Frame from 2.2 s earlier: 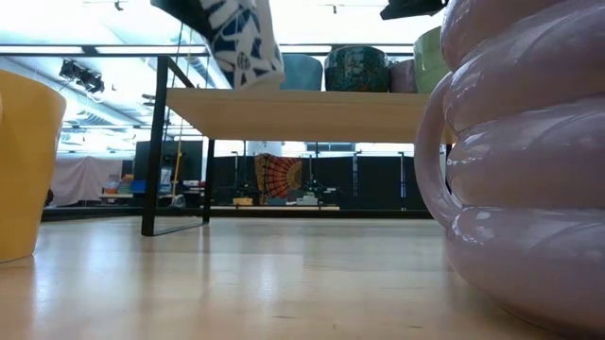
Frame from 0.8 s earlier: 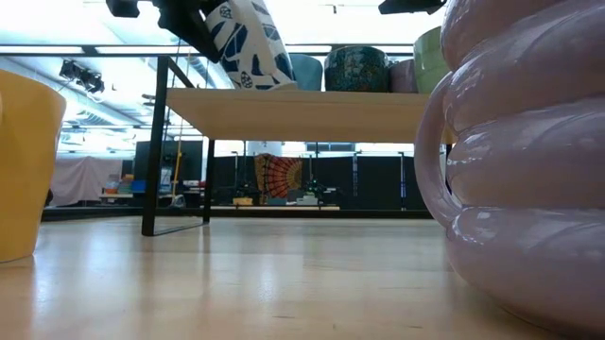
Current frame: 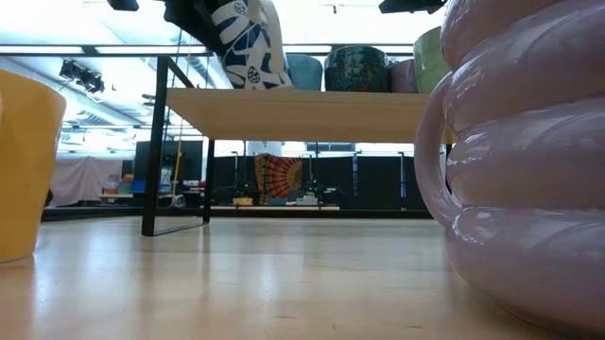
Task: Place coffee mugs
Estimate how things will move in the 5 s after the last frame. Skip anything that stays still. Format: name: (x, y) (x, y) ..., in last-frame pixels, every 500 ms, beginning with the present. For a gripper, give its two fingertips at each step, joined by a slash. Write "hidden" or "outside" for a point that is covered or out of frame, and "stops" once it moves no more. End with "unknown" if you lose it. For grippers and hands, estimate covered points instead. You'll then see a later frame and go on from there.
blue and white floral mug: (250, 42) (254, 37) (259, 31) (295, 38) (329, 34) (328, 40) (319, 42) (321, 43) (330, 46) stops
robot's left gripper: (229, 50)/(225, 51) (222, 21)/(218, 21) (234, 13)/(229, 12) (269, 23)/(265, 23) (306, 27)/(301, 27) (304, 33)/(300, 34) (294, 40)/(287, 40) (303, 39)/(292, 39) (323, 33)/(304, 33) (325, 16)/(307, 18) outside

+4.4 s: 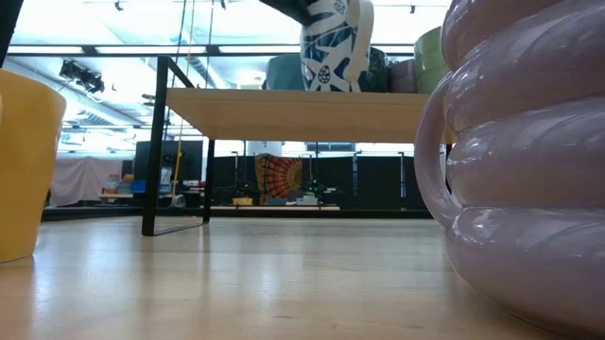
robot's left gripper: (327, 18)/(309, 19) outside outside outside (162, 30)/(152, 24) (161, 51)/(151, 48) (159, 78)/(149, 77) (159, 81)/(149, 77) (162, 89)/(154, 81) (164, 91)/(157, 84) (165, 91)/(158, 85)
robot's right gripper: outside outside outside outside outside outside outside outside (310, 2)/(312, 17) outside/(306, 15) (320, 12)/(322, 28)

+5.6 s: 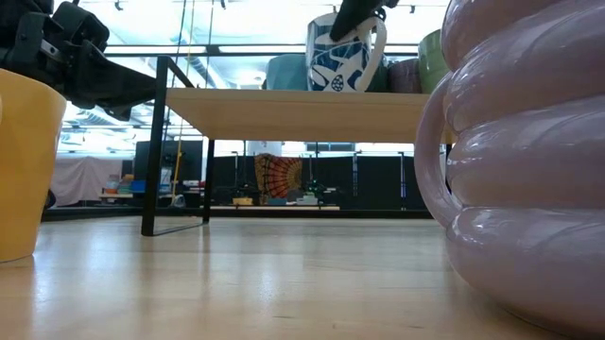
blue and white floral mug: (342, 54) (342, 55) (349, 56) (349, 56) (349, 56) (349, 56) (349, 56) (349, 56) (349, 56) (352, 54) (364, 52)
robot's right gripper: (333, 30)/(334, 45) (339, 28)/(340, 41) (343, 25)/(343, 37) (349, 16)/(350, 28) outside/(356, 10) outside/(377, 5) (371, 7)/(390, 18) (358, 28)/(378, 40) (366, 36)/(379, 45) (370, 36)/(380, 43) (379, 19)/(389, 26)

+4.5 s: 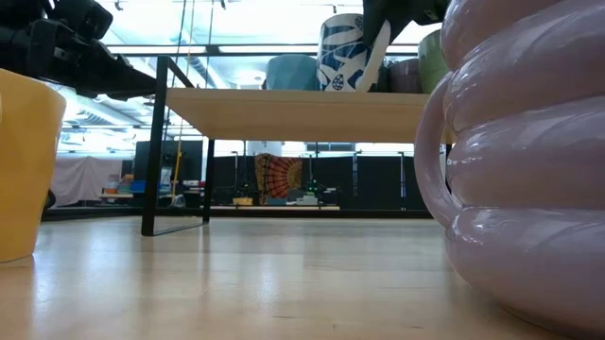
blue and white floral mug: (352, 54) (364, 52) (376, 50) (380, 51) (380, 52) (380, 52) (379, 52) (380, 52) (382, 53) (385, 55) (387, 56)
robot's left gripper: (167, 87)/(162, 85) (167, 87)/(162, 85) (167, 87)/(162, 85) (167, 88)/(162, 85) (167, 88)/(162, 86) (167, 88)/(162, 86) (167, 87)/(162, 84) (167, 88)/(162, 85) (167, 88)/(162, 86) (166, 87)/(159, 84) (155, 80)/(144, 73)
robot's right gripper: (370, 36)/(380, 43) (379, 19)/(389, 26) (403, 23)/(414, 28) (401, 25)/(413, 30) (388, 6)/(411, 20) outside outside (350, 13)/(361, 24) (351, 21)/(364, 31) outside outside

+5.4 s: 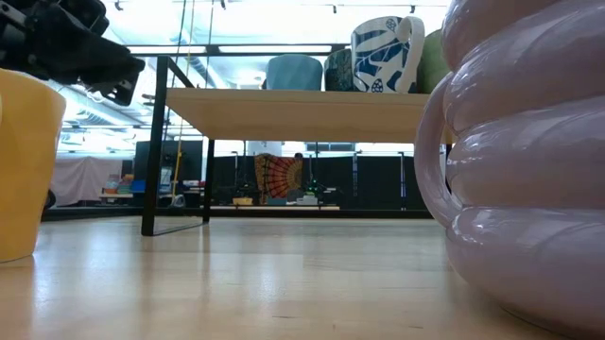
robot's left gripper: (143, 65)/(128, 54) (144, 62)/(130, 49) (159, 57)/(150, 44) (149, 53)/(140, 41) (127, 33)/(116, 17) (78, 14)/outside outside outside outside/(3, 6) (25, 46)/(64, 14) (13, 112)/(49, 96)

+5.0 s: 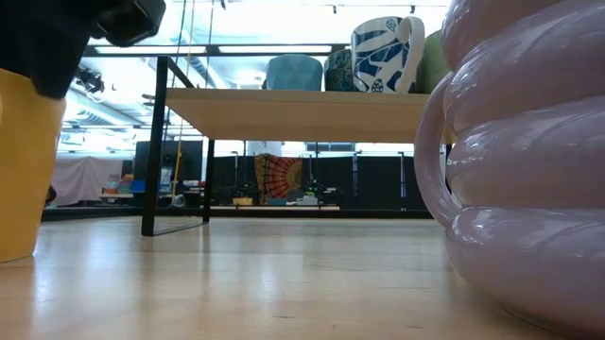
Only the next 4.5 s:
yellow mug: (8, 164) (25, 164) (53, 157) (76, 112) (124, 32) (262, 4) (280, 25) (299, 45) (298, 46) (308, 49)
robot's left gripper: (13, 112)/(49, 96) (38, 175)/(62, 168) (93, 160)/(98, 157) (88, 125)/(93, 120) outside outside (305, 0)/outside (317, 39)/(319, 37) (316, 42)/(318, 40) (328, 39)/(334, 33)

